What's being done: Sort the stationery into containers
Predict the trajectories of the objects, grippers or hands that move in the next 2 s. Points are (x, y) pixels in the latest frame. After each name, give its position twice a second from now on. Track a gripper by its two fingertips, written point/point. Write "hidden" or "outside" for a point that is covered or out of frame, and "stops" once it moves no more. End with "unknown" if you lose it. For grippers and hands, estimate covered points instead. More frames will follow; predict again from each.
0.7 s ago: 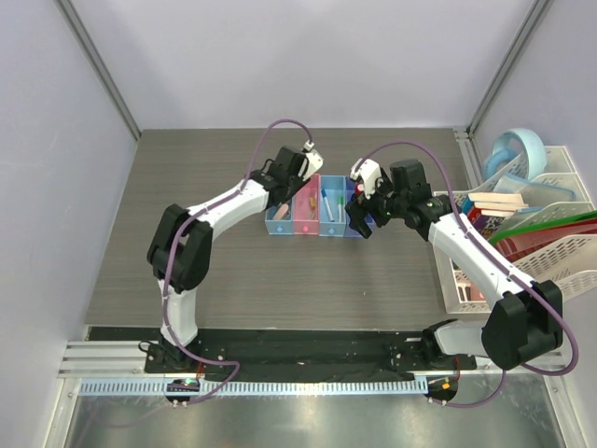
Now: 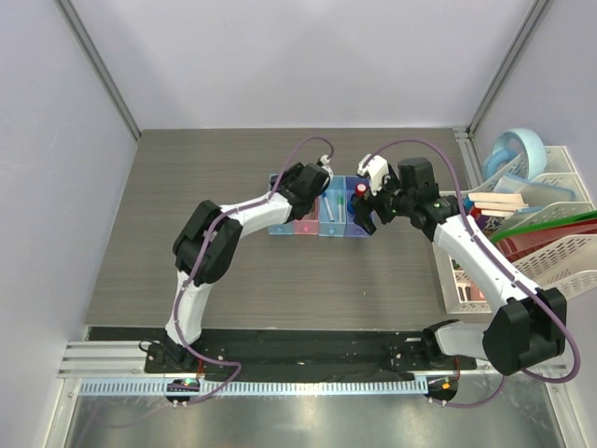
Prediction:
robot's left gripper: (275, 179)/(283, 189) (277, 182)/(283, 192) (277, 180)/(286, 194) (201, 153)/(236, 166) (184, 198)/(218, 207)
robot's right gripper: (355, 220)/(376, 197) (357, 217)/(378, 194) (357, 216)/(379, 193) (377, 201)/(405, 185) (401, 196)/(437, 185)

